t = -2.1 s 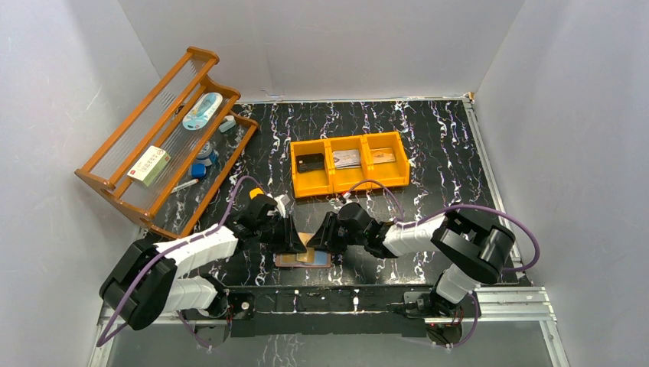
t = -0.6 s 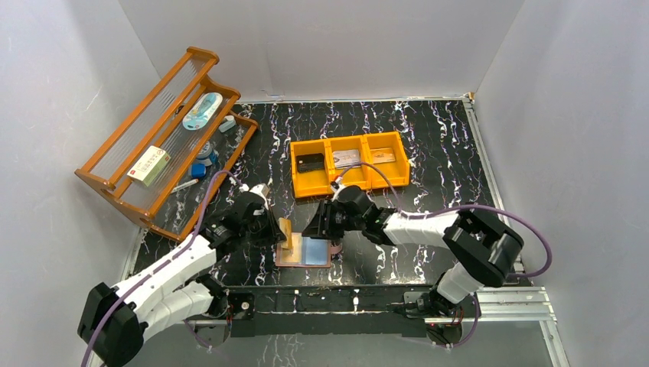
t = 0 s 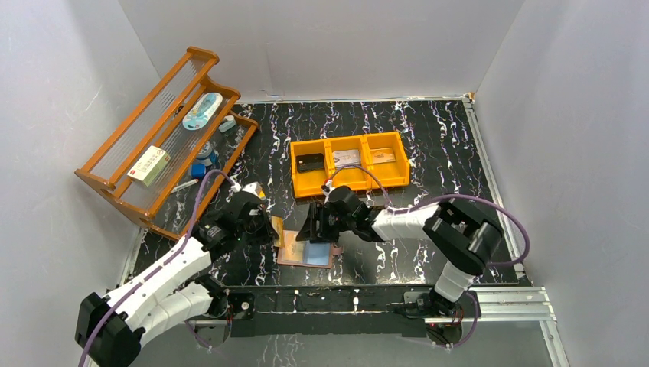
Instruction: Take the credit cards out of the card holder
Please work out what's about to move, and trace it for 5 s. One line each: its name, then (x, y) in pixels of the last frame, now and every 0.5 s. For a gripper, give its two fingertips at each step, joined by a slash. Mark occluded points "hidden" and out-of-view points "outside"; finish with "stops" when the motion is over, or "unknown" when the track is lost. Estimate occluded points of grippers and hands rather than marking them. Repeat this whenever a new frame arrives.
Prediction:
orange credit card: (277, 231) (284, 219) (300, 195) (308, 191) (315, 189) (322, 187) (324, 187) (344, 176) (381, 155) (378, 158) (371, 160)
robot's left gripper: (276, 236)/(277, 235) (281, 224)/(282, 224) (299, 200)/(300, 200) (315, 190)/(316, 190) (319, 193)/(319, 193) (319, 192)/(320, 192) (314, 192)/(321, 187) (263, 188)/(290, 182) (236, 197)/(267, 193) (230, 208)/(262, 206) (232, 209)/(264, 208)
robot's right gripper: (297, 238)/(310, 240) (316, 207)/(336, 210) (337, 190)/(352, 198) (324, 189)/(330, 194) (324, 182)/(325, 184) (324, 182)/(324, 183) (325, 184)/(325, 184) (349, 162)/(349, 162) (388, 157)/(388, 157) (375, 163)/(375, 163) (368, 168)/(368, 168)

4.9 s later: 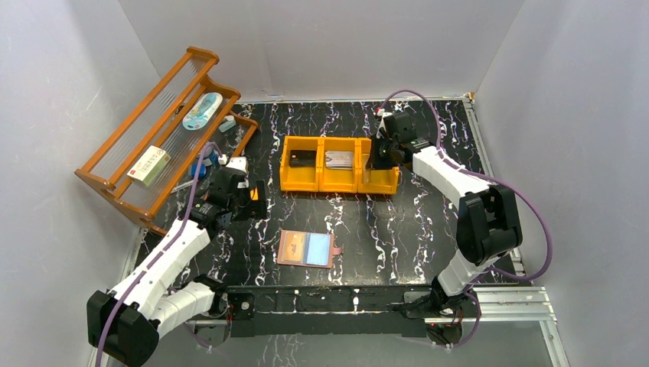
robot's left gripper: (232, 209)/(263, 208) (232, 208)/(263, 207) (232, 207)/(263, 205) (231, 206)/(262, 205) (228, 205)/(260, 204) (228, 205)/(259, 203) (228, 205)/(259, 203) (230, 207)/(262, 205) (224, 207)/(256, 204) (206, 210)/(239, 202) (197, 215)/(229, 202)
robot's right gripper: (367, 167)/(367, 167) (373, 157)/(373, 157) (376, 152)/(376, 152) (374, 155)/(374, 155) (374, 157)/(374, 157) (375, 163)/(377, 158) (371, 157)/(374, 150) (355, 150)/(365, 147) (308, 212)/(321, 212) (291, 236)/(311, 237) (290, 241)/(307, 241)

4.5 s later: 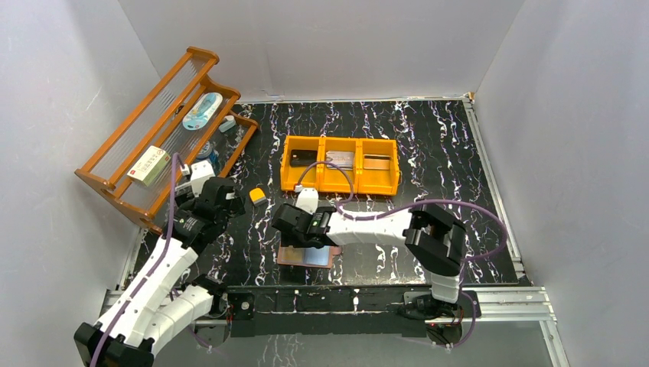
robot's left gripper: (199, 214)/(231, 202) (210, 214)/(242, 206) (258, 220)/(278, 217) (288, 248)/(301, 246) (290, 255)/(301, 254) (290, 255)/(299, 254) (288, 253)/(297, 251) (293, 255)/(301, 254) stops
robot's right gripper: (287, 239)/(306, 239) (297, 247)/(306, 247) (310, 251)/(310, 251) (313, 255)/(315, 255) (309, 258)/(311, 259) stops

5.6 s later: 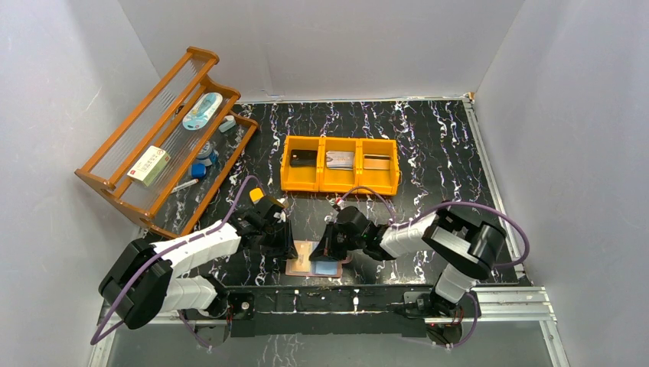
orange credit card: (302, 258) (306, 258) (310, 258) (312, 257) (313, 256) (313, 256) (318, 256) (318, 256) stops
robot's left gripper: (292, 256)/(297, 256) (294, 257)/(299, 256) (294, 257)/(299, 256) (297, 247)/(308, 246) (300, 257)/(308, 257) (301, 261)/(308, 261) (301, 257)/(310, 257) (308, 255)/(318, 255) stops
robot's right gripper: (310, 257)/(310, 257) (315, 257)/(315, 257) (320, 257)/(320, 257) (322, 255)/(322, 255) (320, 253)/(322, 253) (318, 254)/(319, 254) (327, 254)/(327, 254) (326, 256)/(326, 256) (322, 255)/(325, 256) (323, 256)/(323, 256) (326, 257)/(329, 258)

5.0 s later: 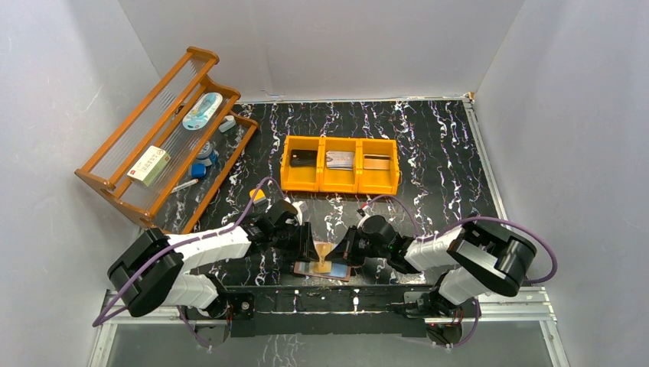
orange credit card: (323, 256) (332, 250) (347, 236) (369, 212) (389, 188) (390, 175) (386, 164) (380, 160) (375, 161) hidden hidden
robot's left gripper: (308, 259)/(317, 259) (294, 258)/(304, 258) (287, 232)/(300, 233) (244, 202)/(263, 199) (231, 201)/(260, 198) (228, 200)/(259, 197) stops
robot's right gripper: (326, 258)/(326, 258) (332, 255)/(332, 255) (348, 237)/(348, 237) (371, 211)/(371, 211) (392, 181)/(392, 181) (401, 161)/(401, 161) (391, 159)/(391, 159) (384, 154)/(384, 154) (379, 155)/(379, 155) stops

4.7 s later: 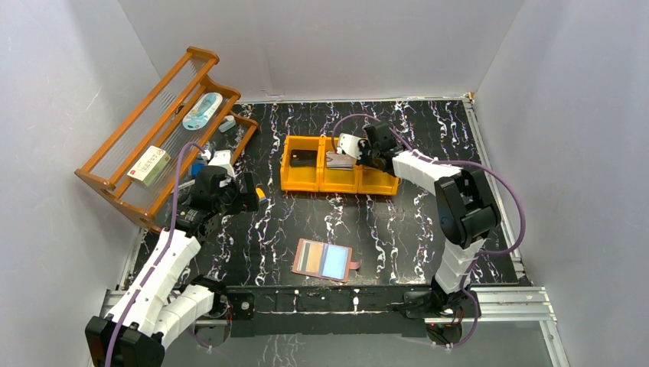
robot's left gripper: (226, 200)/(257, 197) (226, 200)/(257, 197) (226, 200)/(256, 196) (226, 200)/(257, 197) (226, 200)/(257, 197) (224, 200)/(255, 197) (218, 200)/(249, 195) (215, 201)/(247, 195) (215, 201)/(247, 195) (216, 201)/(247, 196) (241, 207)/(269, 203)
robot's right gripper: (376, 157)/(376, 157) (376, 155)/(376, 155) (380, 160)/(381, 157) (378, 160)/(380, 154) (355, 148)/(366, 144) (322, 224)/(338, 223) (304, 246)/(325, 244) (299, 255)/(321, 253) (301, 255)/(320, 253) (301, 253)/(317, 254) (296, 252)/(311, 254)

